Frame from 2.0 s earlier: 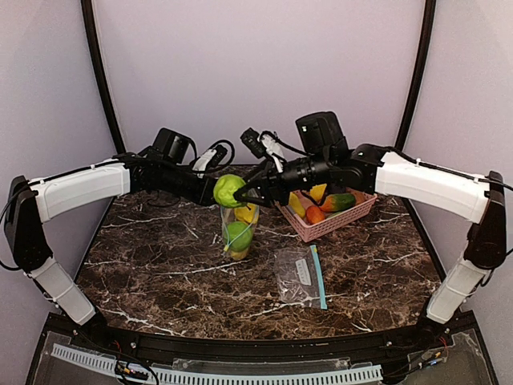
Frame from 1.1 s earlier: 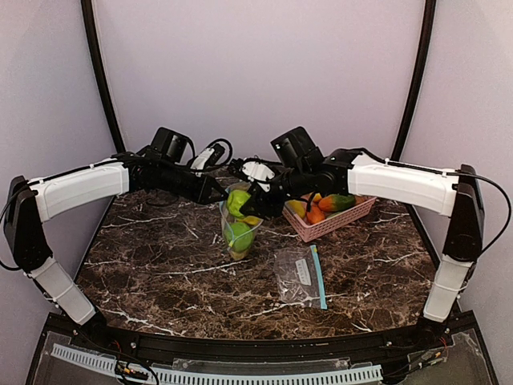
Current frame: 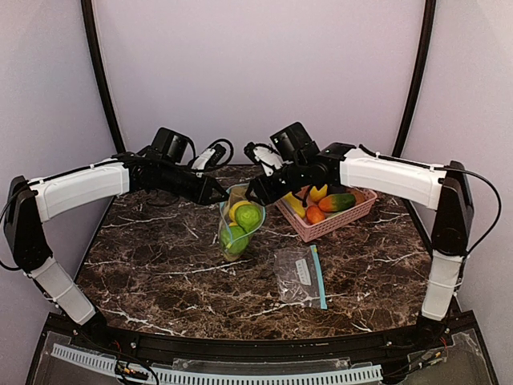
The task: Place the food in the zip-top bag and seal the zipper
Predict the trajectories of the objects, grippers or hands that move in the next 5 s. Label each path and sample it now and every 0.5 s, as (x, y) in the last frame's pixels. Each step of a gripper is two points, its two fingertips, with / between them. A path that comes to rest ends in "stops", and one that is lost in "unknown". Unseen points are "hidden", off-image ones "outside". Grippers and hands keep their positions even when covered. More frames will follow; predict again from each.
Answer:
green pear: (248, 217) (249, 216) (265, 218) (269, 219) (269, 219) (269, 221) (266, 242) (267, 264) (267, 272) stops
round green fruit: (234, 240) (236, 240) (259, 245) (264, 246) (264, 246) (262, 248) (251, 260) (243, 284) (240, 287) (240, 284) (240, 273)
yellow corn cob: (233, 248) (236, 248) (261, 251) (267, 251) (267, 251) (265, 254) (252, 276) (242, 297) (240, 300) (240, 296) (239, 288)
yellow pear-shaped fruit: (240, 212) (244, 212) (265, 214) (271, 215) (271, 215) (271, 220) (272, 250) (270, 272) (269, 281) (270, 281) (275, 277)
clear zip-top bag with blue zipper: (240, 221) (242, 221) (262, 228) (266, 230) (266, 230) (264, 232) (259, 247) (256, 267) (253, 274) (252, 274) (254, 265)
clear zip-top bag with white label: (301, 277) (301, 277) (303, 277) (303, 277) (303, 277) (303, 277) (306, 279) (320, 290) stops
left gripper: (228, 196)/(228, 198) (230, 199)/(229, 201) (239, 223)/(237, 226) (248, 243)/(246, 246) (254, 255)/(253, 258) (250, 251)/(249, 254) (243, 242)/(242, 244) (236, 267)/(235, 270) (234, 268)/(233, 272) (235, 266)/(234, 269) (236, 259)/(234, 262)
right gripper: (247, 197)/(249, 192) (253, 198)/(254, 196) (266, 197)/(269, 197) (269, 197)/(271, 197) (269, 197)/(271, 197) (271, 197)/(273, 197) (282, 203)/(283, 200) (277, 238)/(277, 232) (254, 277)/(256, 260) (247, 269)/(247, 264) (245, 258)/(245, 255)

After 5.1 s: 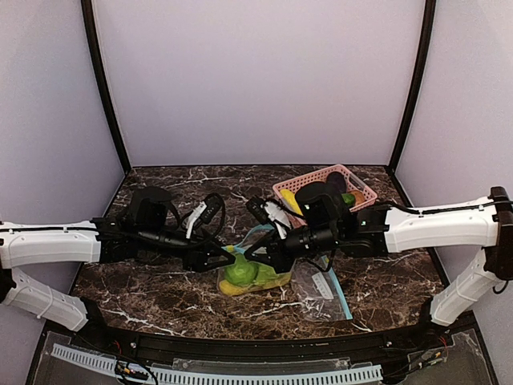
clear zip-top bag with blue zipper: (255, 264) (256, 263) (257, 262) (258, 262) (258, 263) (259, 268) (260, 270) (259, 270) (261, 270) stops
left gripper: (236, 257)/(234, 261) (233, 252)/(232, 255) (231, 247)/(230, 249) (229, 242)/(228, 245) (229, 243)/(228, 245) (229, 247)/(228, 249) (227, 249)/(226, 251) (225, 248)/(224, 251) (223, 246)/(222, 249) (225, 248)/(224, 251) (233, 252)/(232, 257)
right gripper: (245, 257)/(245, 253) (246, 255)/(246, 252) (247, 254)/(247, 250) (248, 253)/(248, 250) (247, 255)/(247, 252) (237, 250)/(236, 246) (231, 252)/(230, 248) (229, 256)/(228, 251) (233, 254)/(232, 251) (239, 254)/(238, 251) (239, 255)/(238, 252)

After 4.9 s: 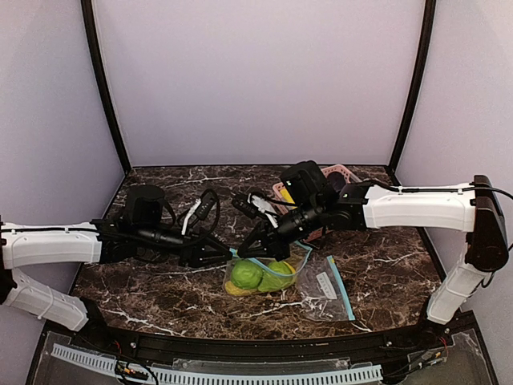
green pear: (276, 275) (276, 274) (276, 272) (278, 273) (278, 274) (278, 276) (271, 273) (260, 267) (249, 262) (241, 257) (200, 227)
round green fruit: (247, 274) (248, 273) (247, 271) (249, 272) (249, 274) (249, 276) (240, 273) (231, 264) (220, 260) (213, 256) (176, 238)
yellow corn cob: (244, 287) (244, 287) (243, 285) (245, 285) (245, 286) (245, 288) (236, 287) (231, 277) (224, 274) (219, 272) (186, 259)
yellow pear-shaped fruit: (281, 275) (281, 275) (282, 275) (283, 276) (284, 278) (285, 280) (276, 286) (270, 277) (260, 274) (253, 270) (212, 244)
clear zip-top bag with blue zipper: (265, 269) (265, 269) (265, 268) (267, 268) (268, 269) (269, 270) (260, 272) (248, 263) (238, 259) (232, 255) (193, 233)
left gripper: (232, 253)/(232, 257) (235, 251)/(234, 255) (233, 249)/(232, 252) (232, 249)/(232, 252) (245, 254)/(243, 259) (247, 254)/(246, 258) (235, 245)/(234, 248) (220, 237)/(220, 240) (208, 232)/(207, 235) (201, 229)/(200, 232) (161, 212)/(160, 214)
right gripper: (239, 255)/(238, 252) (239, 254)/(239, 251) (243, 253)/(242, 250) (250, 254)/(249, 252) (251, 255)/(250, 253) (250, 256)/(249, 254) (255, 253)/(254, 251) (262, 250)/(261, 248) (272, 247)/(271, 245) (276, 245)/(275, 243) (310, 244)/(300, 236)

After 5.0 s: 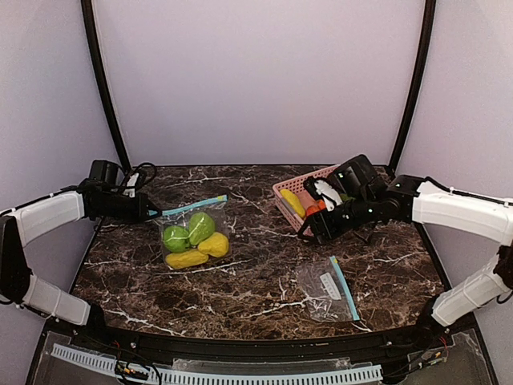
green pear: (201, 228) (184, 221) stops
round green fruit: (176, 238) (166, 238) (166, 233) stops
yellow corn cob: (187, 259) (179, 251) (178, 245) stops
yellow pear-shaped fruit: (213, 245) (200, 232) stops
clear zip-top bag with blue zipper: (194, 233) (180, 233) stops
clear zip-top bag with white label: (328, 290) (328, 290) (327, 290) (316, 284) (280, 267) (261, 257) (261, 255) (263, 252) (262, 250) stops
left gripper: (162, 212)/(161, 214) (150, 207)/(151, 212) (166, 184)/(165, 188) (199, 176)/(198, 180) (222, 199)/(225, 209) (240, 224)/(242, 233) (246, 237)/(244, 241) (244, 235)/(242, 238) (242, 232)/(240, 235) (242, 232)/(241, 236) (240, 216)/(242, 234)
right gripper: (309, 242)/(298, 234) (335, 269)/(327, 265) (332, 279)/(322, 276) (323, 271)/(320, 269) (285, 248)/(284, 245) (263, 236)/(263, 233) (260, 236)/(259, 233) (261, 232)/(261, 228) (269, 215)/(269, 209) (265, 209)/(264, 204) (265, 209)/(264, 206)

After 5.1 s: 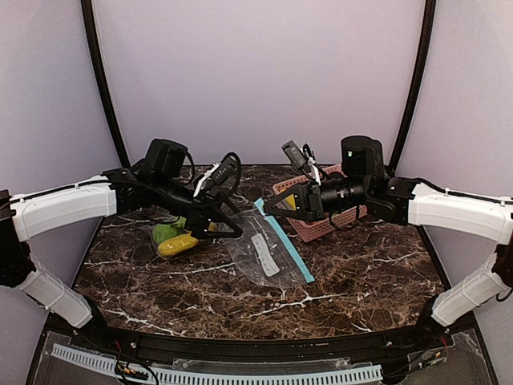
clear zip-top bag with white label: (266, 248) (267, 251) (267, 252) (268, 253) (274, 261) (274, 265) (272, 268) (274, 270) (281, 274) (285, 276) (285, 277)
left gripper: (240, 213)/(242, 234) (253, 210)/(253, 222) (259, 211)/(259, 217) (260, 213)/(258, 220) (252, 208)/(250, 215) (254, 214)/(251, 223) (262, 233)/(259, 239) (265, 238)/(262, 243) (264, 229)/(261, 236) (266, 229)/(263, 236) (271, 239)/(269, 243)
right gripper: (265, 209)/(264, 206) (265, 214)/(264, 211) (264, 218)/(264, 215) (265, 223)/(264, 220) (268, 230)/(267, 227) (268, 232)/(267, 229) (267, 231)/(267, 229) (269, 234)/(268, 232) (274, 242)/(273, 239) (276, 247)/(275, 244) (276, 248)/(275, 245)

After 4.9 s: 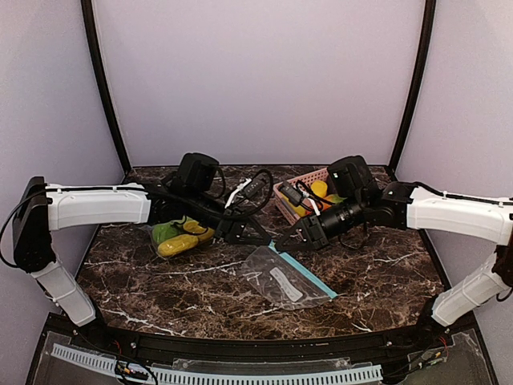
clear zip-top bag with white label: (285, 277) (283, 280) (283, 281) (278, 280) (263, 261) (249, 248) (249, 252) (250, 258) (251, 264) (251, 265) (250, 268)
left gripper: (271, 238)/(269, 243) (272, 242)/(271, 245) (273, 243)/(271, 246) (267, 236)/(265, 239) (252, 214)/(251, 217) (237, 203)/(236, 205) (237, 209)/(235, 212) (238, 219)/(236, 222) (239, 228)/(237, 231) stops
right gripper: (276, 248)/(275, 245) (276, 248)/(275, 245) (277, 249)/(277, 246) (282, 253)/(281, 250) (287, 253)/(286, 250) (292, 257)/(291, 253) (288, 257)/(287, 254) (283, 258)/(282, 254) (278, 258)/(277, 254) stops

